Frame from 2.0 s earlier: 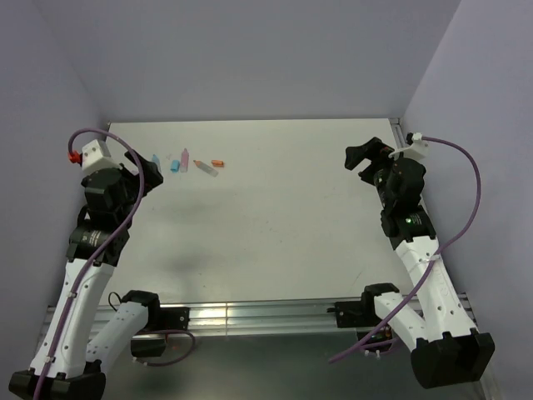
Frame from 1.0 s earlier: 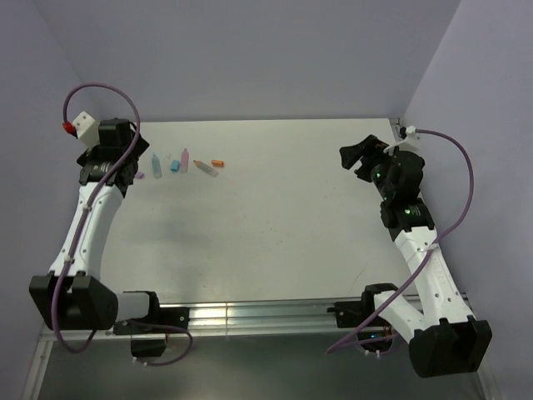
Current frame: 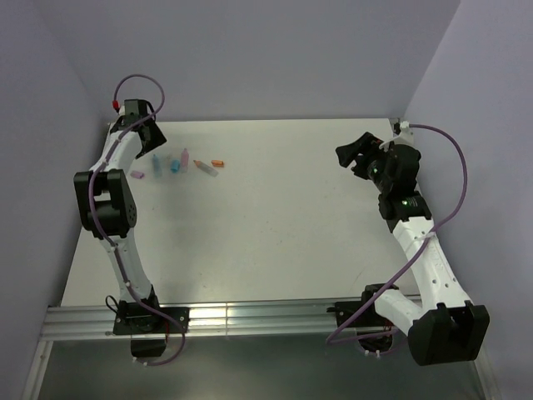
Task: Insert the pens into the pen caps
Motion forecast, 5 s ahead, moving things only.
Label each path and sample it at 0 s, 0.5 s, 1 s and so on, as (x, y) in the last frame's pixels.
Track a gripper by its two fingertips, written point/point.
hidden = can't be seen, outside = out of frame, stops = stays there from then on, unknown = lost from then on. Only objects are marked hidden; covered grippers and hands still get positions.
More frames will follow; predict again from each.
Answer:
blue highlighter pen: (157, 166) (157, 166) (157, 166) (157, 166) (157, 166) (157, 166) (159, 167) (168, 158) (204, 162) (224, 167) (237, 169)
robot's left gripper: (144, 153)/(159, 144) (147, 156)/(162, 147) (146, 164)/(157, 157) (150, 167)/(161, 161) (150, 166)/(160, 160) (150, 164)/(156, 161) (153, 164)/(157, 162) (156, 148)/(161, 145) (209, 152)/(214, 150) (227, 158)/(232, 155) (234, 159)/(239, 157)
robot's right gripper: (338, 148)/(356, 157) (338, 149)/(356, 157) (338, 149)/(355, 157) (337, 150)/(354, 158) (337, 150)/(353, 158) (336, 152)/(353, 159) (326, 156)/(341, 162) (301, 164)/(309, 166) (269, 166)/(279, 166) (245, 169)/(255, 169) (238, 167)/(248, 167)

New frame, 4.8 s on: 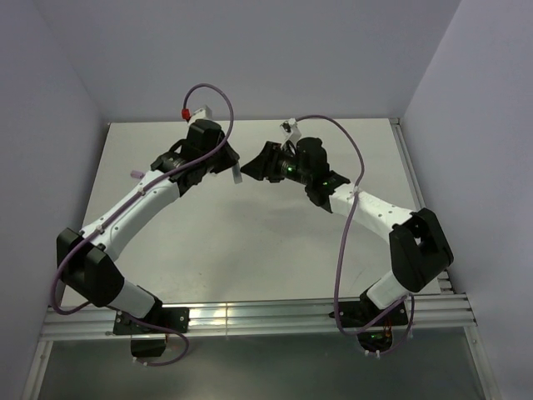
robot's left gripper: (232, 158)/(237, 156) (236, 157)/(241, 155) (241, 158)/(246, 155) (242, 158)/(247, 156) (242, 157)/(248, 155) (219, 150)/(226, 146) (186, 141)/(187, 140) (227, 162)/(229, 161) (237, 162)/(238, 162) stops
robot's right gripper: (241, 169)/(251, 170) (236, 167)/(245, 168) (236, 169)/(243, 170) (237, 170)/(240, 171) (239, 170)/(242, 170) (238, 170)/(240, 170) (241, 174)/(244, 174) (239, 175)/(242, 175) (236, 172)/(238, 172) stops

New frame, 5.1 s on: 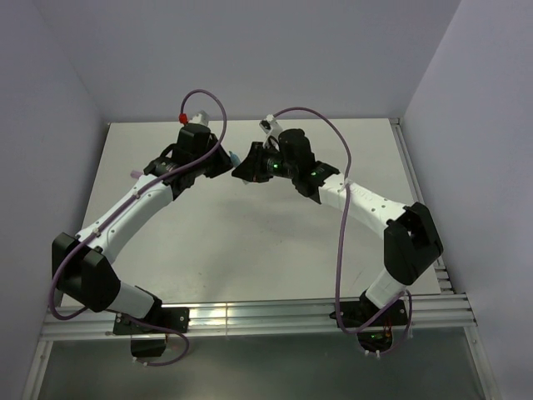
blue highlighter pen: (238, 168) (238, 169) (238, 169) (246, 166) (260, 164) (270, 162) (272, 163) stops
robot's left gripper: (233, 163)/(235, 163) (233, 164)/(234, 163) (232, 165)/(233, 164) (227, 165)/(235, 162) (172, 151)/(182, 146) (164, 156)/(176, 153) (163, 163)/(175, 160) (166, 163)/(176, 160) (167, 163)/(177, 160) (168, 166)/(178, 164) (166, 157)/(177, 154)
robot's right gripper: (232, 174)/(235, 174) (231, 176)/(234, 175) (231, 177)/(234, 176) (237, 172)/(240, 172) (260, 166)/(263, 167) (265, 167)/(267, 168) stops

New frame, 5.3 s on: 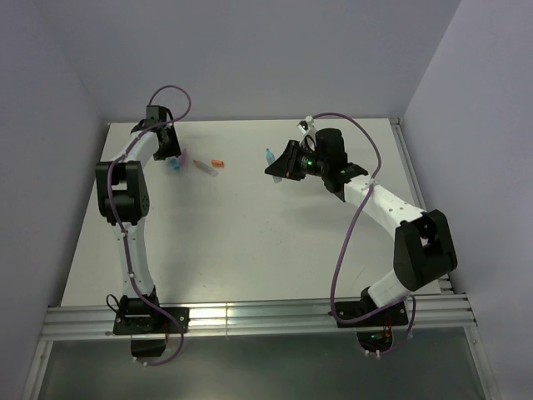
blue highlighter pen: (273, 166) (273, 166) (273, 166) (273, 166) (272, 167) (272, 168) (267, 172) (250, 177) (239, 170) stops
blue pen cap: (175, 164) (173, 166) (172, 166) (172, 165) (173, 165) (173, 164) (178, 170) (193, 149) (206, 128) (219, 125) (228, 134)
robot's left gripper: (166, 158)/(177, 156) (167, 165)/(178, 162) (167, 167)/(177, 163) (168, 167)/(176, 165) (168, 165)/(177, 163) (169, 164)/(176, 162) (177, 167)/(179, 167) (191, 140)/(192, 139) (208, 126)/(208, 125) (217, 115)/(217, 114) (226, 128)/(227, 127)
robot's right gripper: (266, 171)/(269, 171) (266, 171)/(268, 172) (266, 171)/(268, 172) (266, 171)/(268, 172) (265, 173)/(268, 174) (265, 174)/(267, 174) (261, 178)/(264, 178) (241, 186)/(243, 186) (233, 171)/(233, 170) (233, 174)/(235, 173) (234, 176)/(237, 175)

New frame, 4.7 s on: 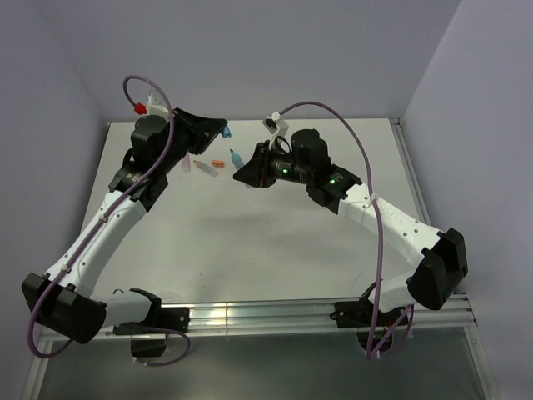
blue highlighter pen: (240, 168) (242, 168) (243, 168) (244, 168) (245, 168) (246, 169) (245, 175) (246, 179) (246, 181) (247, 178) (248, 174)
blue pen cap: (226, 131) (230, 137) (233, 141) (235, 143) (237, 146) (240, 152) (239, 159) (240, 164) (241, 167) (241, 163) (241, 158)
robot's left gripper: (222, 123)/(223, 122) (227, 131)/(228, 129) (230, 133)/(231, 132) (233, 135)/(234, 133) (236, 140)/(237, 138) (240, 144)/(241, 143) (238, 152)/(239, 151) (238, 157)/(239, 156) stops
robot's right gripper: (234, 175)/(236, 174) (236, 175)/(239, 174) (237, 174)/(240, 172) (238, 173)/(241, 172) (239, 173)/(243, 172) (241, 174)/(245, 173) (240, 180)/(243, 179) (239, 185)/(242, 183) stops

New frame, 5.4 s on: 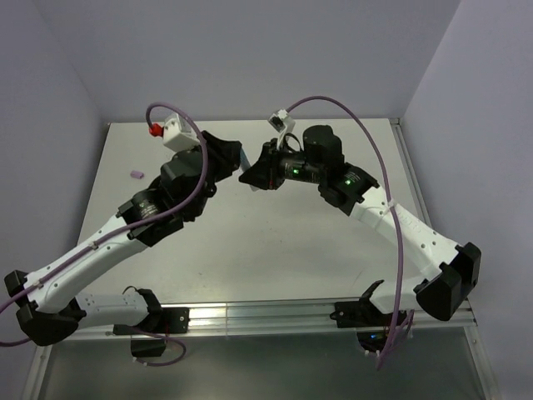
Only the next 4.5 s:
blue highlighter pen: (248, 171) (261, 165) (270, 161) (275, 167) (275, 172) (273, 177) stops
blue pen cap: (242, 153) (256, 148) (268, 146) (273, 155) (272, 161) (270, 166) stops
robot's left gripper: (229, 146)/(238, 142) (196, 105)/(207, 98) (199, 143)/(210, 137) (191, 151)/(202, 145) (192, 153)/(202, 146) (191, 154)/(200, 148) (175, 138)/(183, 132) (179, 147)/(190, 143) (178, 149)/(189, 147) (179, 154)/(190, 152)
robot's right gripper: (240, 176)/(243, 175) (255, 172)/(258, 172) (265, 167)/(268, 167) (270, 173)/(273, 173) (275, 176)/(281, 177) (281, 180)/(290, 182) (283, 154)/(293, 156) stops

